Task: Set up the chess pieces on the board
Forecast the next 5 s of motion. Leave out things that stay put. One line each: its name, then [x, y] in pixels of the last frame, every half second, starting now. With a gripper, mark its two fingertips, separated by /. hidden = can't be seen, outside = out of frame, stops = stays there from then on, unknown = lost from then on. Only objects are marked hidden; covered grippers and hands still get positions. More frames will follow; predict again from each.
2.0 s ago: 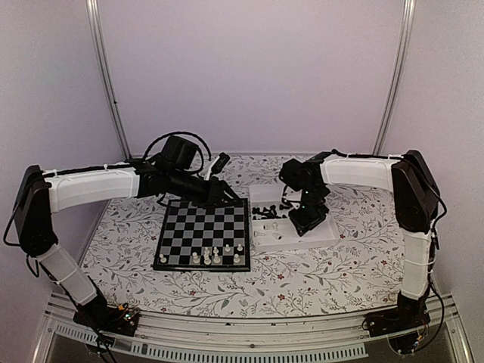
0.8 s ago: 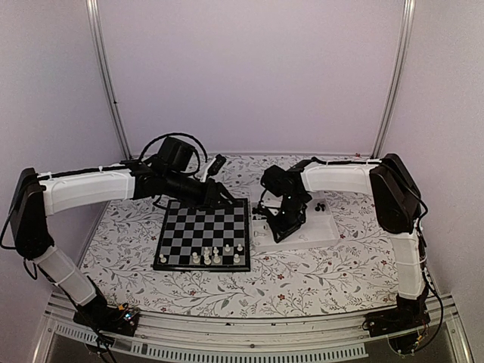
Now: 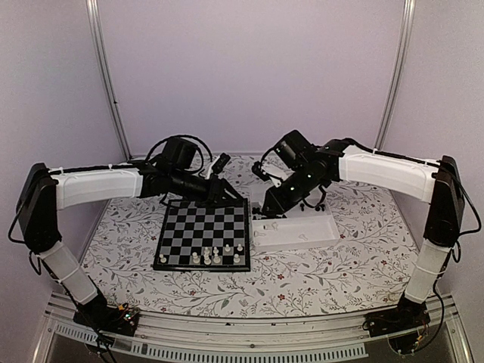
white chess piece: hidden [238, 209] [239, 207] [233, 206] [207, 213] [169, 243] [167, 259] [171, 258] stops
robot's left gripper: [235, 203]/[242, 200] [240, 202]/[245, 199] [240, 202]/[243, 200] [240, 203]/[241, 203] [202, 200]/[203, 200] [168, 243]/[170, 243] [166, 255]/[168, 255] [170, 253]/[171, 253] [172, 253]/[174, 254] [169, 255]/[175, 256] [174, 221]/[184, 222]
robot's right gripper: [264, 213]/[267, 211] [242, 216]/[245, 214] [242, 214]/[245, 211] [242, 212]/[245, 209] [247, 228]/[256, 221] [239, 223]/[247, 217] [241, 227]/[249, 221] [242, 230]/[251, 223] [243, 232]/[251, 226] [243, 233]/[252, 227] [260, 214]/[269, 210]

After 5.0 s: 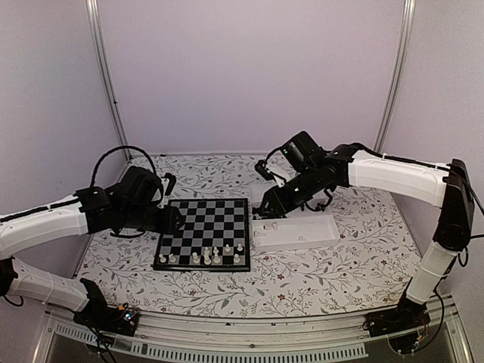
robot's left gripper: [174, 221]/[184, 222] [196, 200]/[205, 202] [199, 202]/[208, 203] [199, 203]/[208, 204] [197, 209]/[206, 209] [197, 209]/[207, 210] [198, 211]/[208, 212] [200, 213]/[209, 214] [200, 213]/[209, 214] [203, 214]/[212, 216] [216, 205]/[223, 204]
robot's right gripper: [260, 214]/[269, 210] [274, 236]/[280, 233] [260, 227]/[268, 224] [257, 235]/[266, 232] [265, 240]/[275, 237] [262, 235]/[273, 233] [251, 232]/[263, 230] [254, 240]/[266, 237] [261, 246]/[269, 243] [269, 245]/[273, 244] [256, 220]/[259, 218]

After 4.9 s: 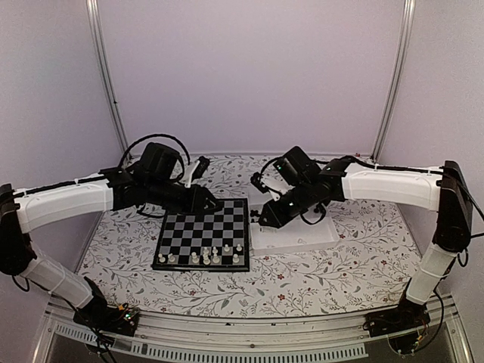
white chess piece: [262, 228] hidden hidden hidden hidden [177, 249] [179, 251] [182, 254] [182, 256] stops
robot's left gripper: [213, 207]/[221, 207] [226, 203]/[231, 201] [231, 209]/[234, 207] [232, 207]/[233, 207] [193, 208]/[195, 208] [176, 238]/[178, 239] [177, 247]/[179, 247] [181, 249]/[183, 250] [182, 251]/[184, 251] [181, 253]/[184, 254] [179, 254]/[185, 256]
robot's right gripper: [260, 223]/[263, 221] [237, 220]/[240, 217] [230, 219]/[233, 215] [230, 219]/[233, 214] [249, 249]/[256, 240] [241, 241]/[249, 233] stops

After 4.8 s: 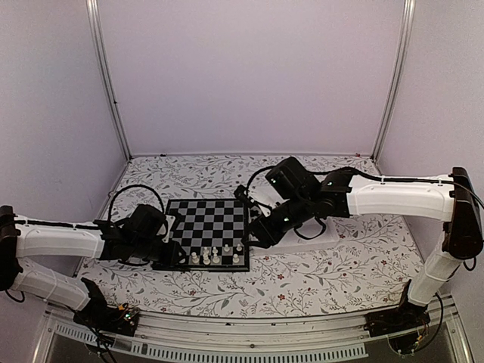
white pawn: [301, 241] [301, 241] [301, 241] [301, 241] hidden hidden hidden hidden hidden [300, 231] hidden
robot's left gripper: [180, 254]/[185, 255] [179, 236]/[187, 239] [197, 198]/[206, 200] [207, 196]/[215, 197] [207, 198]/[216, 199] [207, 202]/[215, 203] [213, 203]/[222, 204] [227, 199]/[234, 197] [231, 202]/[238, 199] stops
robot's right gripper: [242, 243]/[251, 235] [244, 233]/[256, 223] [280, 217]/[291, 213] [293, 238]/[304, 234] [293, 245]/[304, 242] [294, 241]/[297, 241] [285, 242]/[286, 241] [278, 226]/[278, 226] [281, 232]/[282, 230] [292, 227]/[296, 223] [294, 232]/[303, 227]

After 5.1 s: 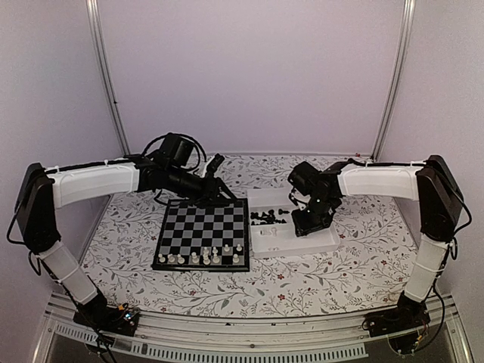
white pawn: hidden hidden [311, 233] [306, 232] [288, 219] [263, 211] [243, 206] [243, 206] [240, 207] [201, 224] [186, 239]
robot's left gripper: [228, 203]/[235, 200] [226, 205]/[233, 202] [224, 208]/[231, 205] [223, 209]/[231, 207] [225, 205]/[232, 202] [236, 195]/[240, 191] [240, 201]/[243, 197] [242, 204]/[244, 201] [243, 206]/[244, 205] [195, 203]/[197, 203] [184, 235]/[185, 235]
robot's right gripper: [298, 234]/[308, 231] [303, 234]/[314, 231] [307, 233]/[317, 229] [307, 234]/[313, 232] [302, 227]/[305, 226] [254, 216]/[257, 214] [245, 212]/[247, 210] [244, 212]/[246, 210] [242, 213]/[247, 208] [259, 200]/[287, 185] [275, 220]/[299, 211]

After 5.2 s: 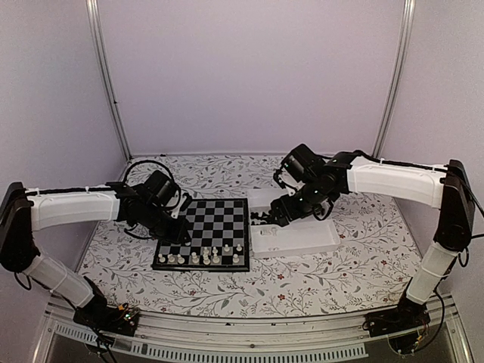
robot's left gripper: [187, 239]/[189, 240] [194, 245]/[196, 245] [194, 246]/[196, 247] [194, 244]/[200, 246] [192, 214]/[200, 216] [194, 212]/[202, 214] [195, 212]/[203, 214] stops
robot's right gripper: [273, 221]/[297, 212] [275, 224]/[297, 216] [275, 229]/[297, 221] [275, 231]/[297, 223] [277, 240]/[289, 235] [267, 233]/[276, 230] [258, 232]/[265, 229] [261, 239]/[263, 238] [268, 236]/[271, 234] [275, 232]/[280, 230] [275, 236]/[279, 235]

